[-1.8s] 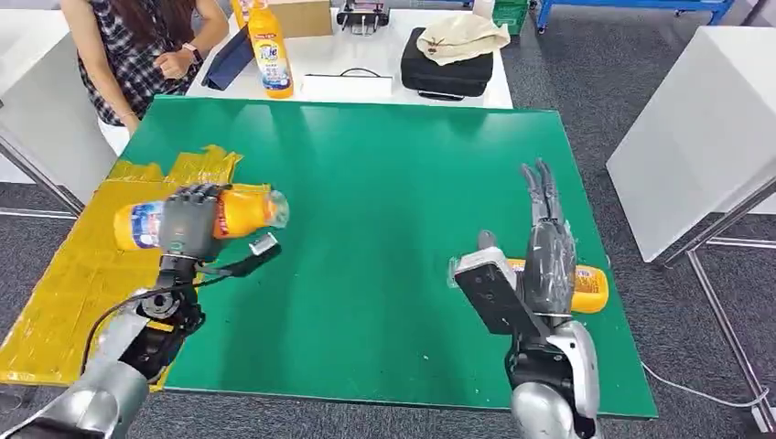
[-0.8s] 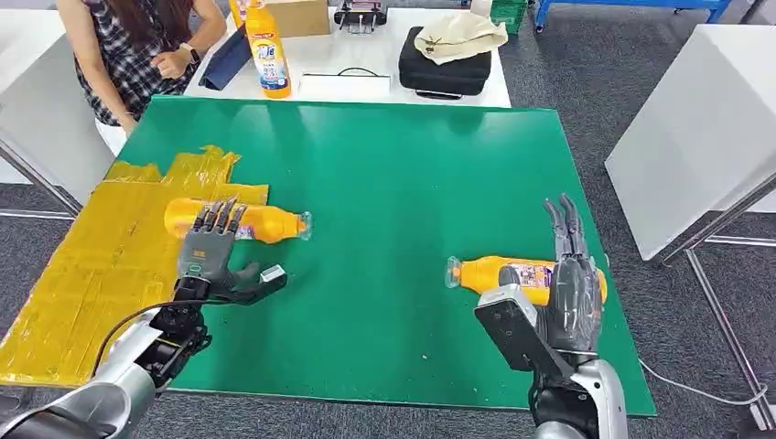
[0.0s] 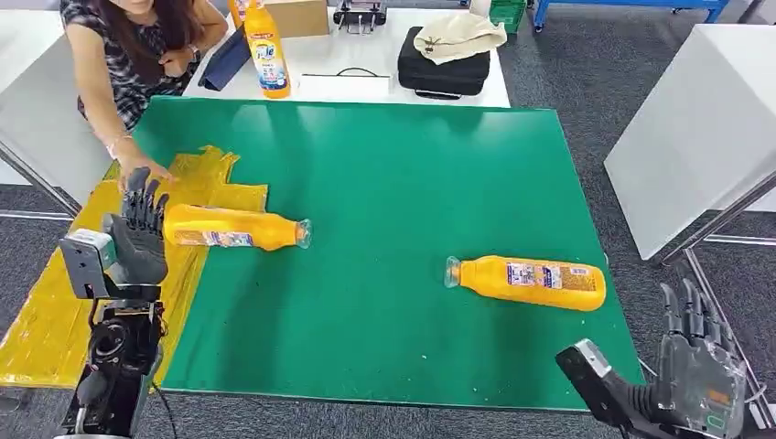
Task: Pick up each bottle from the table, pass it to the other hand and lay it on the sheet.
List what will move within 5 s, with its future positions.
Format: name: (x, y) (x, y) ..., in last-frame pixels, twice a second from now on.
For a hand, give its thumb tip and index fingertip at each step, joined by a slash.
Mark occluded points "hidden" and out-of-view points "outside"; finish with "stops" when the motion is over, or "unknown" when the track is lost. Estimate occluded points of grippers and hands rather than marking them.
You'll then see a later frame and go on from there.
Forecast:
orange detergent bottle: (234, 228) (197, 190) (160, 152) hidden hidden hidden (278, 42) stops
orange detergent bottle: (529, 281) (529, 281) (529, 281) (529, 281) (529, 281) (525, 278) (517, 271) (506, 261) (488, 257) (459, 252) (430, 242)
left robot hand: (109, 217)/(131, 172) (104, 219)/(129, 173) (98, 221)/(127, 175) (87, 227)/(117, 180) (75, 233)/(107, 186) (77, 228)/(110, 184) (77, 225)/(109, 184) (74, 225)/(105, 185) (98, 242)/(133, 201) (178, 273)/(203, 223) (266, 289)/(265, 223)
right robot hand: (597, 361)/(664, 285) (595, 350)/(653, 283) (594, 340)/(641, 281) (570, 322)/(609, 269) (546, 304)/(576, 256) (541, 295)/(565, 249) (535, 288)/(551, 245) (527, 284)/(538, 246) (508, 289)/(525, 251) (473, 301)/(501, 256) (441, 299)/(473, 248)
human hand on the left: (176, 179)/(154, 195) (160, 150)/(140, 171) (144, 120)/(126, 147) outside outside outside (223, 26)/(234, 35) (159, 56)/(164, 70) (128, 120)/(121, 134) (137, 126)/(129, 143) (138, 122)/(131, 138)
human hand on the right: (165, 56)/(160, 64) (161, 56)/(155, 65) (158, 57)/(150, 65) (157, 58)/(150, 65) (156, 58)/(149, 65) (157, 64)/(150, 72) (156, 68)/(149, 76) (153, 69)/(146, 77) (154, 69)/(147, 77) (154, 65)/(147, 72) (155, 60)/(148, 67)

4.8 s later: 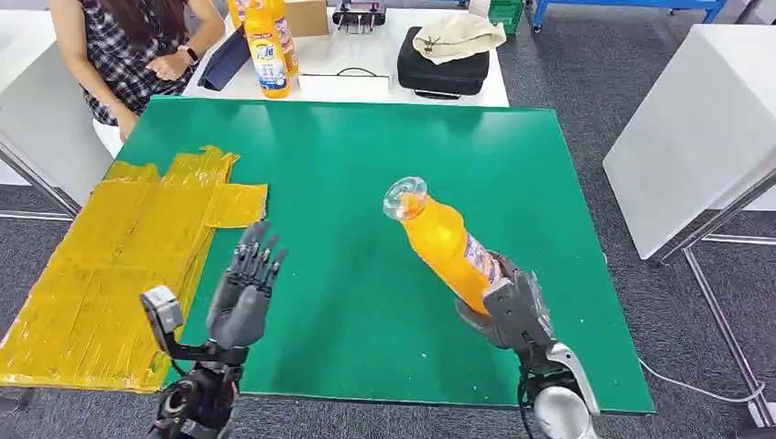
orange detergent bottle: (450, 249) (401, 231) (352, 213) (300, 238) (281, 255) (282, 267) (283, 280) (293, 274) (304, 270) (305, 263) (297, 249)
left robot hand: (251, 290)/(253, 226) (290, 287)/(283, 218) (329, 285)/(313, 211) (290, 267)/(259, 221) (279, 267)/(250, 222) (289, 278)/(271, 217) (298, 290)/(292, 212) (307, 284)/(305, 217) (316, 280)/(313, 229) (317, 271)/(313, 222) (308, 250)/(303, 207)
right robot hand: (460, 304)/(491, 253) (413, 291)/(446, 240) (367, 278)/(401, 227) (315, 292)/(344, 242) (294, 303)/(322, 254) (295, 314)/(323, 264) (297, 324)/(324, 273) (306, 320)/(332, 271) (313, 317)/(340, 269) (324, 316)/(353, 264) (340, 315)/(370, 254)

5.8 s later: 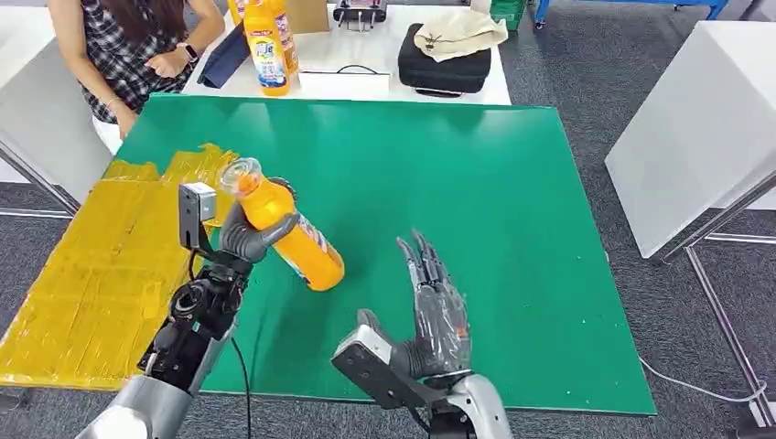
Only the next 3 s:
orange detergent bottle: (284, 226) (209, 174) (200, 151) (194, 179) (180, 201) (182, 214) (211, 218)
left robot hand: (295, 217)/(286, 183) (244, 176)/(184, 148) (246, 172)/(235, 126) (238, 202)/(245, 155) (224, 218)/(227, 175) (220, 227)/(220, 185) (232, 234)/(234, 188)
right robot hand: (365, 313)/(399, 239) (459, 341)/(510, 251) (500, 344)/(549, 252) (508, 342)/(555, 252) (506, 343)/(553, 254) (502, 343)/(550, 254) (501, 341)/(546, 251)
human hand on the left: (138, 120)/(131, 137) (138, 120)/(131, 137) (135, 119)/(129, 135) (100, 118)/(90, 135) (115, 122)/(110, 138) (133, 125)/(132, 141) (133, 124)/(131, 141)

